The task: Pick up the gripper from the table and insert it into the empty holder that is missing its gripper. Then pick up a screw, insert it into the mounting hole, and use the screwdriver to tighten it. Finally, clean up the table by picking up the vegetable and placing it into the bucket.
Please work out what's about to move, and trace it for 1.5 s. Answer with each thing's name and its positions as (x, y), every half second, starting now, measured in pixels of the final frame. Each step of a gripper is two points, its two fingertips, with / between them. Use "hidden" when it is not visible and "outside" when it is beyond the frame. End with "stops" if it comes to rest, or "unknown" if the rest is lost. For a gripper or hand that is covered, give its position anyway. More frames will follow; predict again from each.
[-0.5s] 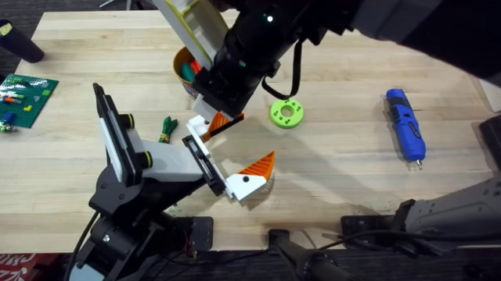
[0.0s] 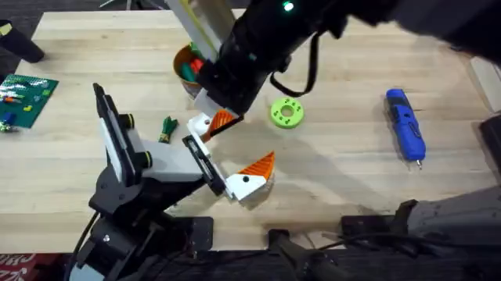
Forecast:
right gripper: (212, 83)/(240, 48) (211, 85)/(238, 51) (205, 92)/(231, 58) (203, 94)/(229, 60)

